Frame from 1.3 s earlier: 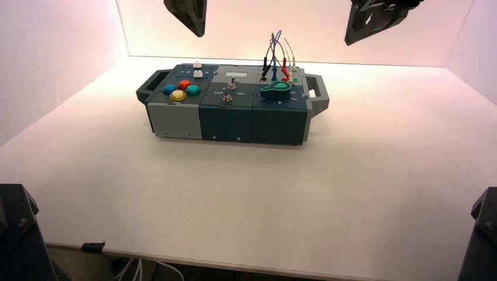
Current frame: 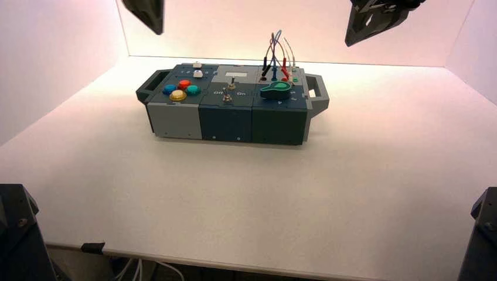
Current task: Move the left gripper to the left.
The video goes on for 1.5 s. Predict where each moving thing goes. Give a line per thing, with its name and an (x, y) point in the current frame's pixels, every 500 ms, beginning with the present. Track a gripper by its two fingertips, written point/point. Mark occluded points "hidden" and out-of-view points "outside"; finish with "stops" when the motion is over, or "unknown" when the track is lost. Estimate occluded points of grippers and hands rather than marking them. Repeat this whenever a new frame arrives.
left gripper: (158, 34)/(162, 33) (119, 31)/(123, 29) (101, 30)/(105, 28) (98, 30)/(102, 28)

